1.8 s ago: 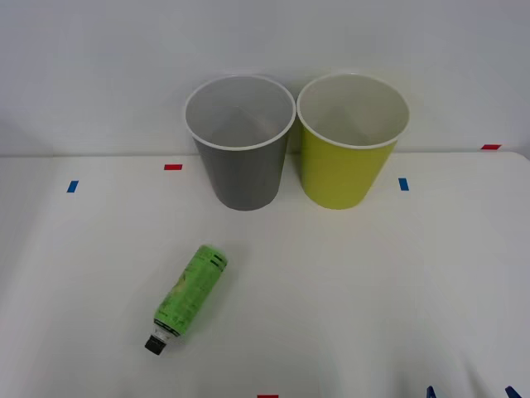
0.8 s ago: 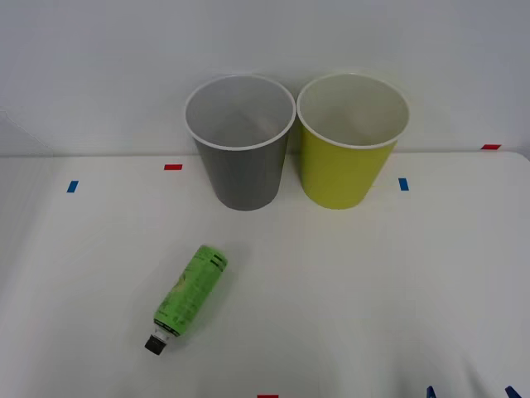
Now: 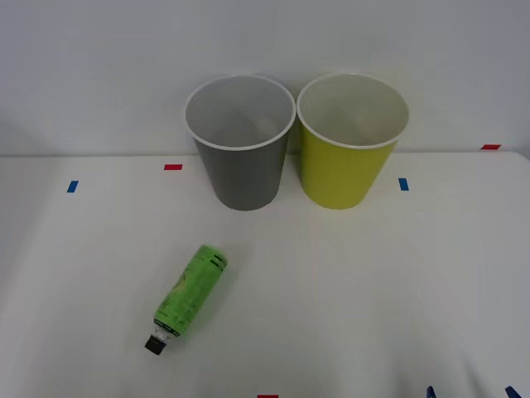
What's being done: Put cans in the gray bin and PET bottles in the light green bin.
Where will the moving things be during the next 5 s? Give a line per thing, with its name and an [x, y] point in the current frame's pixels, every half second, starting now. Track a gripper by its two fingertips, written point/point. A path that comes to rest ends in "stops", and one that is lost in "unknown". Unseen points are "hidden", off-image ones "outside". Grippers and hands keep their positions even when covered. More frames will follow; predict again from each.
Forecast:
robot's left gripper: outside outside outside outside outside [81, 388]/[9, 383] [90, 373]/[25, 355] [97, 329]/[35, 310] [113, 319]/[53, 301] [123, 302]/[71, 273] [134, 299]/[90, 260]

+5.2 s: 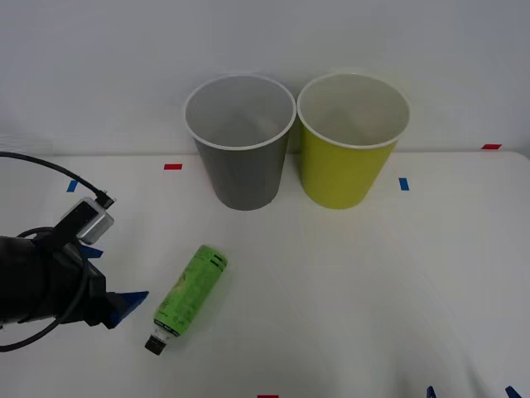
robot's left gripper: [144, 294]/[102, 256] [171, 298]/[131, 261] [188, 288]/[147, 256] [204, 287]/[159, 257] [222, 276]/[179, 248] [221, 274]/[176, 253] [228, 276]/[182, 257] [229, 275]/[183, 260] [229, 279]/[184, 265] [230, 280]/[186, 265] [231, 280]/[188, 263]

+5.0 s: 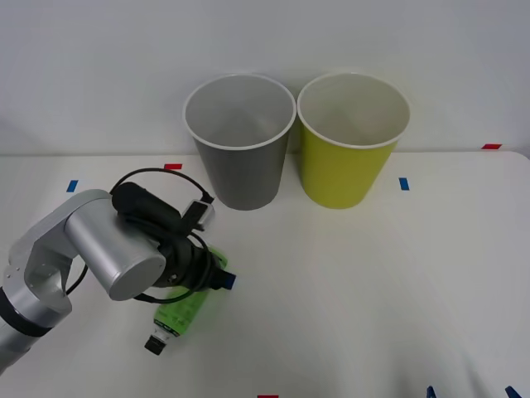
green PET bottle with black cap: [189, 296] [189, 296] [189, 296] [189, 296] [192, 299] [182, 295] [170, 280] [158, 257] [148, 222] [156, 161] [164, 100]
robot's left gripper: [231, 280]/[188, 263] [234, 282]/[191, 264] [234, 284]/[192, 266] [228, 284]/[199, 270] [218, 278]/[209, 274] [210, 274]/[201, 269] [202, 252]/[192, 247] [193, 225]/[182, 219] [182, 191]/[171, 185] [177, 126]/[164, 119] [189, 59]/[176, 54]

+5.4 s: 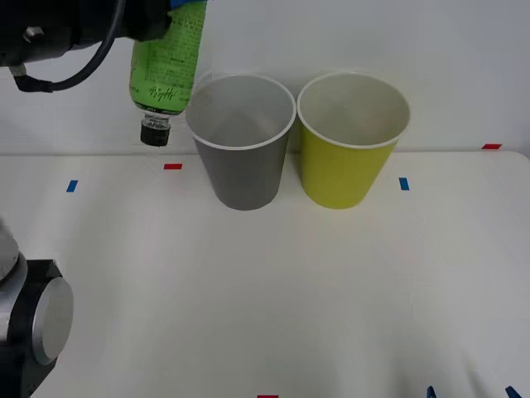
green PET bottle with black cap: [171, 51] [234, 19] [284, 10] [320, 4] [347, 2] [369, 3] [390, 7] [399, 14] [391, 18] [378, 64] [364, 117]

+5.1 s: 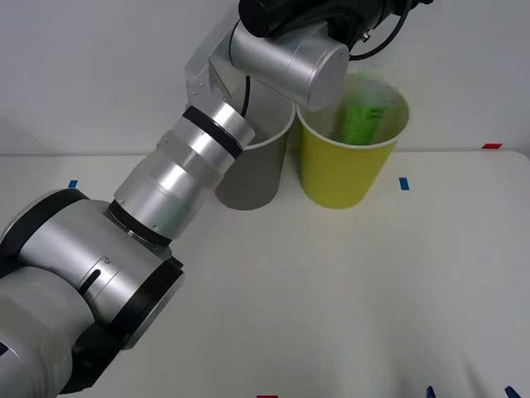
green PET bottle with black cap: [362, 124] [356, 133] [349, 142] [347, 146] stops
robot's left gripper: outside outside outside outside outside [256, 1]/outside [188, 60]/[114, 36] [134, 110]/[65, 97] [106, 139]/[38, 132] [94, 184]/[27, 180] [97, 254]/[29, 248]

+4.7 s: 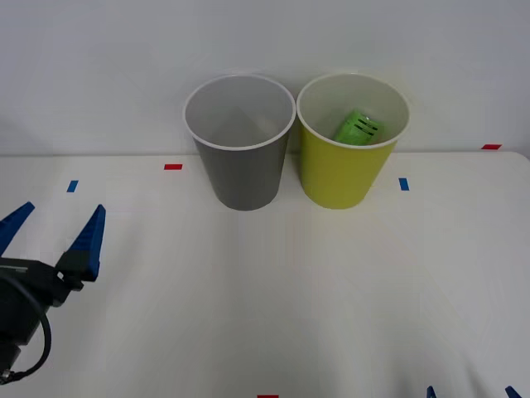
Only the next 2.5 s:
robot's left gripper: [97, 212]/[31, 209] [97, 273]/[28, 266] [82, 327]/[7, 320] [92, 357]/[18, 352] [93, 370]/[20, 367] [92, 376]/[19, 374]

